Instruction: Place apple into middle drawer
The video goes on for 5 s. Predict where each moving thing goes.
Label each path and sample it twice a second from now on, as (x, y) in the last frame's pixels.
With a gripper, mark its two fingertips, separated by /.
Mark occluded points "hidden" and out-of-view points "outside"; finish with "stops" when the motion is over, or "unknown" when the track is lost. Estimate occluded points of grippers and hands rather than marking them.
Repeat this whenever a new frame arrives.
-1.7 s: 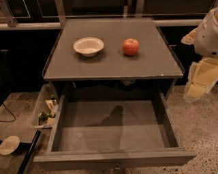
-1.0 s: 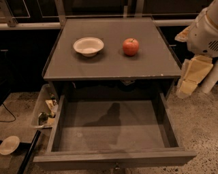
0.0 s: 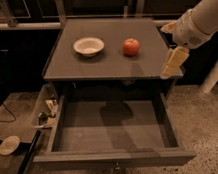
white gripper with yellow fingers: (163, 77)/(161, 30) (164, 69)/(162, 28) (161, 66)/(160, 27) (153, 64)/(156, 27) (143, 62)/(151, 31) (136, 60)/(146, 34) (131, 58)/(140, 35) (127, 55)/(134, 36) (126, 52)/(131, 38) (125, 50)/(129, 39) (125, 50)/(129, 39)

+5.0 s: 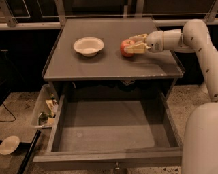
red apple: (128, 48) (129, 51) (130, 53) (134, 58) (138, 63) (141, 67) (145, 74) (151, 84) (154, 94) (152, 95) (143, 101)
white gripper with yellow fingers: (125, 50)/(129, 39) (127, 53)/(130, 41) (128, 55)/(131, 43) (131, 61)/(135, 47) (135, 67)/(139, 53) (137, 72)/(142, 57) (141, 80)/(147, 63) (146, 91)/(153, 72) (149, 102)/(157, 82) (147, 102)/(154, 83) (138, 108)/(145, 89)

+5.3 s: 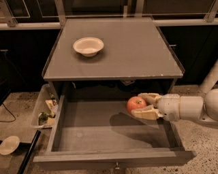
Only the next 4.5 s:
red apple: (137, 106) (133, 110) (129, 114) (126, 118) (126, 118) (125, 119) (125, 121) stops
white gripper with yellow fingers: (133, 113)/(138, 95) (129, 116)/(134, 100) (126, 120)/(131, 104) (123, 123)/(127, 108) (122, 123)/(127, 108) (122, 124)/(126, 109) (122, 126)/(125, 110) (126, 132)/(133, 102) (132, 131)/(139, 93) (143, 125)/(146, 84)

